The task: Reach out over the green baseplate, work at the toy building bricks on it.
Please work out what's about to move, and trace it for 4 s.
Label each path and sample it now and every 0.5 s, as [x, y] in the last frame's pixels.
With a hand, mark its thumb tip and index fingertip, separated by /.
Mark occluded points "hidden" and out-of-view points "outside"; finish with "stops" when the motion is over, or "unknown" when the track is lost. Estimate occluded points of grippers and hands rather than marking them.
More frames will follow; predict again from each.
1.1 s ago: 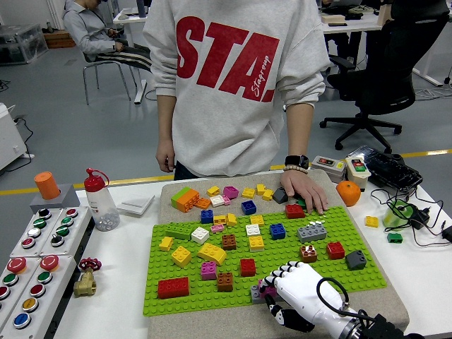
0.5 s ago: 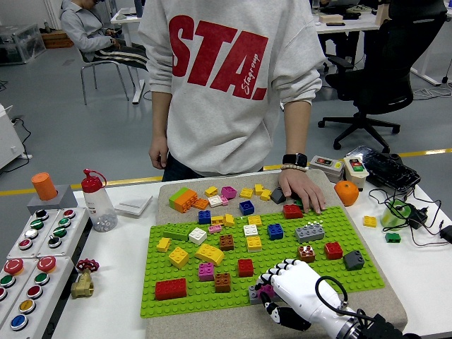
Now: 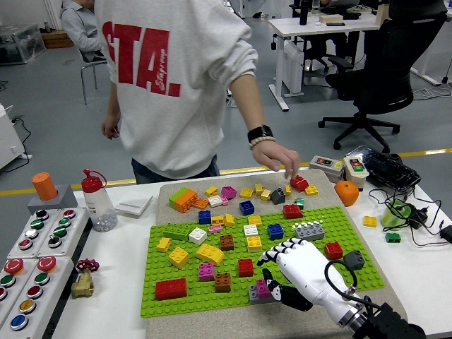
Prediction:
white five-fingered robot hand: [265, 270]/[258, 264] [279, 252]/[271, 241] [289, 237]/[280, 224] [300, 228]/[291, 214] [313, 230]/[305, 211] [317, 242]/[309, 212] [308, 231]/[300, 199] [302, 212]/[301, 182] [321, 173]/[316, 161]
human hand on the right: [278, 169]/[287, 177] [172, 156]/[177, 153] outside outside outside outside outside outside outside

